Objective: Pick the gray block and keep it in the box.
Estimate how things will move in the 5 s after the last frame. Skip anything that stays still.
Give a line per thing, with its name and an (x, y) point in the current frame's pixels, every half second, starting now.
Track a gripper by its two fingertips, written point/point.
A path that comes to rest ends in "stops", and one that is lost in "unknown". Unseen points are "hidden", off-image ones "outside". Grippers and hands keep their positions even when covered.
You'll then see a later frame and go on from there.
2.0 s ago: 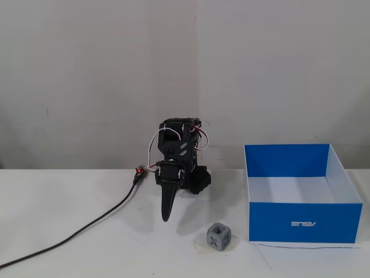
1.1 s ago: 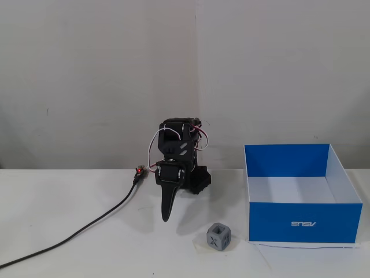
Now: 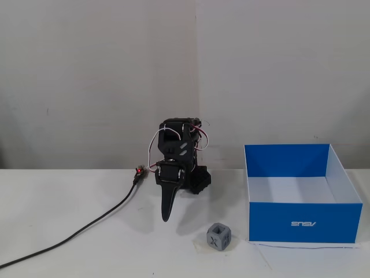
gray lettered block: (219, 236) (219, 236) (219, 236) (219, 236) (219, 236) (219, 236) (219, 236) (219, 236) (217, 236) (212, 233) (216, 224)
gripper: (169, 224)/(169, 224) (174, 224)/(173, 224) (181, 222)/(181, 222) (186, 214)/(186, 214) (191, 214)/(191, 214) (194, 216)/(197, 217) (198, 215)/(215, 224) (201, 220)/(221, 232) (201, 228)/(221, 240) (204, 232)/(215, 238) (209, 226)/(220, 232)

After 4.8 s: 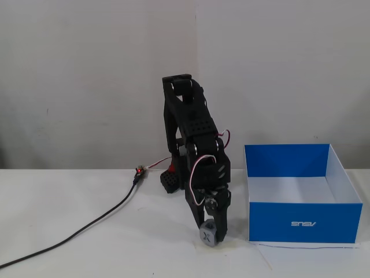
gray lettered block: (210, 233) (225, 211) (255, 175) (278, 170) (274, 196) (257, 196) stops
gripper: (205, 231)/(216, 238) (223, 212)/(234, 216) (257, 173)/(269, 172) (268, 156)/(282, 153) (271, 158)/(315, 154) (244, 175)/(249, 175) (183, 200)/(184, 200) (166, 205)/(166, 204) (165, 219)/(165, 219) (163, 222)/(163, 222) (162, 222)/(162, 222)

